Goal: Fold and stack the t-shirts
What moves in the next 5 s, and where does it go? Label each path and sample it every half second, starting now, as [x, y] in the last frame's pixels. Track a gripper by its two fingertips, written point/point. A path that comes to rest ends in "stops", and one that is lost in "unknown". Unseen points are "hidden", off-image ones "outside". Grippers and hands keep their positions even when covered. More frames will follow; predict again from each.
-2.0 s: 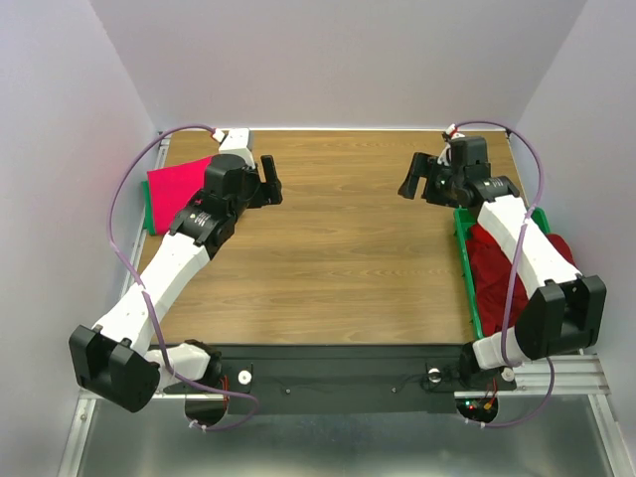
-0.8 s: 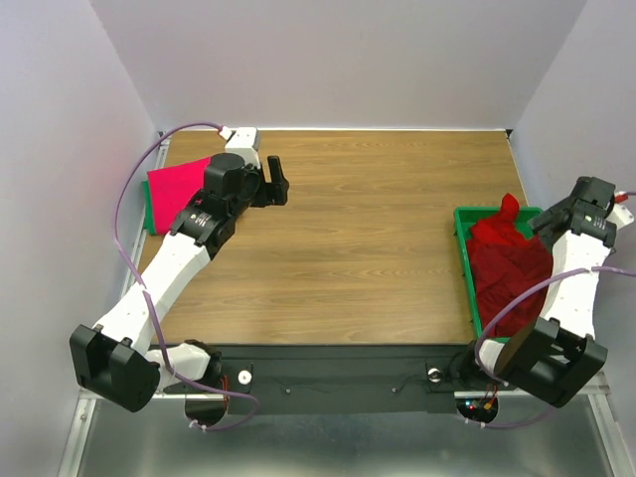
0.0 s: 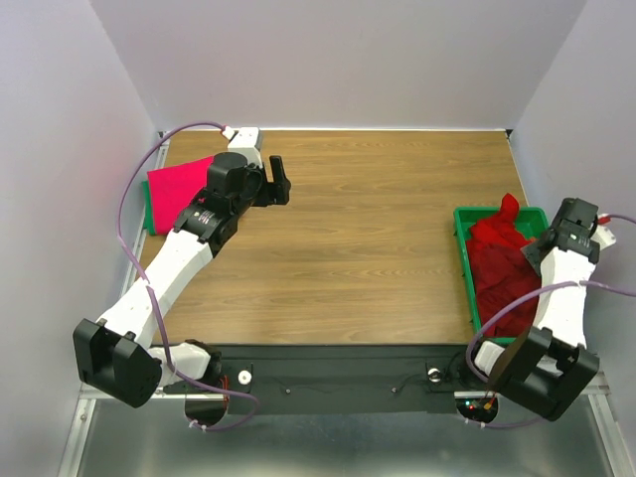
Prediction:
dark red t-shirt: [519, 282] [519, 280] [549, 226] [500, 194] [395, 179] [307, 184] [326, 211] [346, 237] stops
robot's left gripper: [258, 183]/[290, 183] [261, 184]/[292, 183] [263, 181]/[294, 181] [268, 181]/[298, 181] [266, 176]/[297, 176] [268, 179]/[297, 180] [269, 189]/[299, 192] [267, 206]/[293, 208] [266, 213]/[285, 214] [272, 213]/[282, 214] [280, 213]/[280, 213]
robot's right gripper: [534, 259]/[543, 273] [566, 235]/[566, 236] [627, 119]/[627, 119] [576, 36]/[576, 36] [358, 71]/[358, 71] [348, 108]/[348, 108] [409, 190]/[425, 195] [376, 207]/[402, 211] [373, 224]/[398, 228] [372, 222]/[396, 226] [364, 223]/[386, 226]

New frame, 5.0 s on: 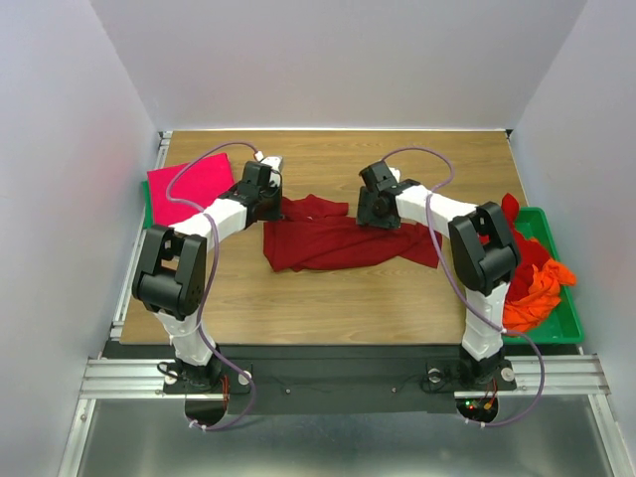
dark red t-shirt: [346, 237] [339, 235] [356, 208] [354, 214] [354, 217] [354, 217] [350, 194] [383, 173] [381, 176] [374, 194] [374, 194]
robot's left gripper: [280, 213]/[280, 213] [274, 195]/[274, 195] [263, 149]/[266, 149] [297, 198]/[314, 199] [307, 209]/[321, 210] [318, 214]/[318, 214] [292, 153]/[292, 153] [294, 143]/[294, 143] [297, 154]/[298, 154] [274, 202]/[297, 201] [287, 242]/[310, 245]
robot's right gripper: [364, 223]/[386, 226] [376, 221]/[376, 221] [400, 163]/[400, 163] [395, 195]/[395, 195] [393, 196]/[393, 196] [393, 196]/[393, 196] [423, 159]/[423, 159] [482, 102]/[482, 102] [426, 70]/[427, 70] [386, 157]/[417, 163] [397, 192]/[428, 202]

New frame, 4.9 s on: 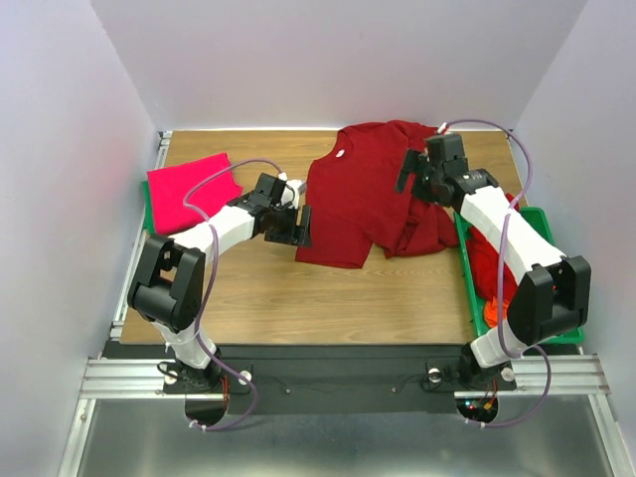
dark red t-shirt: [374, 194] [374, 194] [374, 194] [372, 188] [364, 181] [361, 183] [347, 183] [345, 189] stops
robot's left gripper: [288, 241]/[311, 245] [289, 251]/[313, 255] [294, 250]/[304, 253] [300, 246]/[300, 246] [263, 167]/[263, 167] [257, 161]/[257, 161] [221, 158]/[221, 158] [217, 159]/[217, 159] [222, 168]/[222, 168] stops
robot's right gripper: [397, 187]/[429, 196] [401, 205]/[432, 216] [402, 208]/[432, 220] [400, 227]/[429, 239] [398, 238]/[425, 250] [395, 238]/[412, 246] [415, 205]/[415, 205] [437, 181]/[461, 188] [405, 241]/[425, 246] [383, 263]/[402, 267] [385, 264]/[403, 267]

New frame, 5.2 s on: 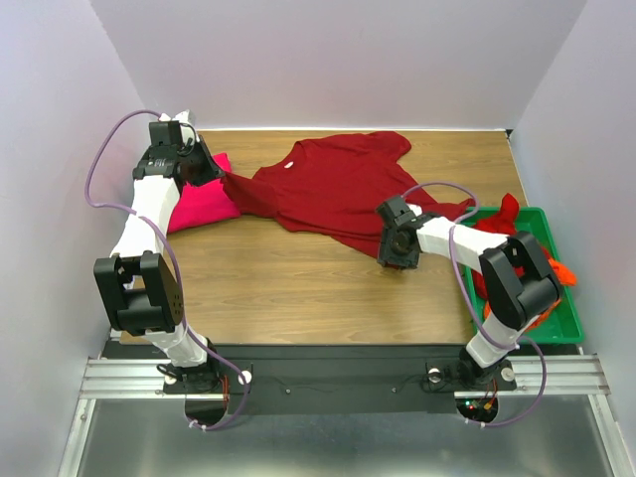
dark red t-shirt: [345, 191] [345, 191] [342, 190] [340, 190] [342, 200] [343, 238] [338, 203] [337, 105] [374, 144] [362, 248] [342, 263]
robot's left gripper: [223, 173]/[223, 173] [223, 173]/[223, 173] [224, 180]/[224, 180] [227, 167]/[227, 167] [183, 160]/[183, 160] [144, 131]/[144, 131] [242, 95]/[242, 95] [226, 27]/[226, 27] [177, 86]/[177, 86] [151, 98]/[151, 98] [249, 92]/[249, 92]
robot's right gripper: [385, 262]/[404, 265] [390, 260]/[400, 262] [397, 240]/[397, 240] [430, 175]/[430, 175] [520, 128]/[520, 128] [546, 91]/[546, 91] [434, 106]/[434, 106] [462, 53]/[462, 53] [567, 65]/[567, 65] [599, 80]/[599, 80] [446, 127]/[446, 127]

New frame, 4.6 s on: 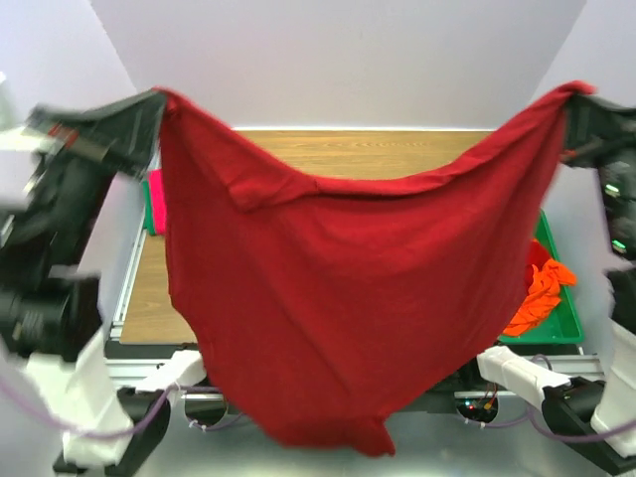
dark red t-shirt: [353, 268] [339, 261] [333, 258] [333, 258] [333, 258] [333, 258] [335, 249] [337, 234] [337, 229] stops
robot's left gripper: [173, 83]/[173, 83] [255, 97]/[266, 92] [254, 122]/[281, 112] [284, 188]/[312, 182] [275, 197]/[304, 192] [274, 206]/[302, 202] [283, 189]/[308, 184] [294, 166]/[317, 159] [279, 134]/[306, 127] [268, 207]/[296, 201] [261, 216]/[288, 209]
robot's right gripper: [560, 85]/[560, 85] [435, 137]/[436, 137] [426, 137]/[458, 145] [375, 208]/[402, 210] [368, 209]/[396, 210] [367, 207]/[395, 207] [370, 200]/[398, 201] [376, 181]/[404, 184] [378, 170]/[407, 173] [397, 218]/[427, 224] [394, 222]/[423, 228]

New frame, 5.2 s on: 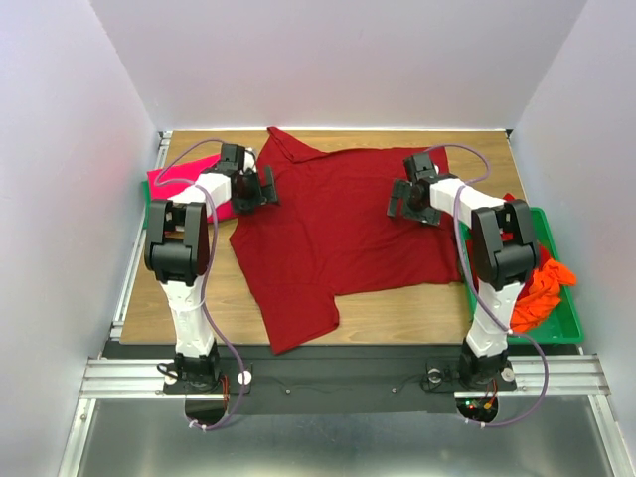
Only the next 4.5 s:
dark red t-shirt: [337, 226] [333, 210] [329, 200] [329, 200] [329, 200] [329, 200] [330, 199] [331, 198] [333, 196] [336, 195]
robot's left gripper: [254, 211]/[280, 203] [254, 183]/[278, 175] [244, 174]/[268, 165] [227, 161]/[258, 154] [238, 260]/[271, 250] [249, 300]/[278, 283] [251, 309]/[273, 292] [264, 297]/[264, 297] [259, 255]/[259, 255] [234, 241]/[234, 241]
robot's right gripper: [390, 217]/[419, 224] [375, 197]/[403, 205] [367, 187]/[394, 196] [364, 178]/[392, 185] [396, 187]/[426, 196] [413, 200]/[442, 210] [411, 204]/[440, 214] [413, 209]/[442, 220] [427, 219]/[456, 232] [425, 236]/[452, 247]

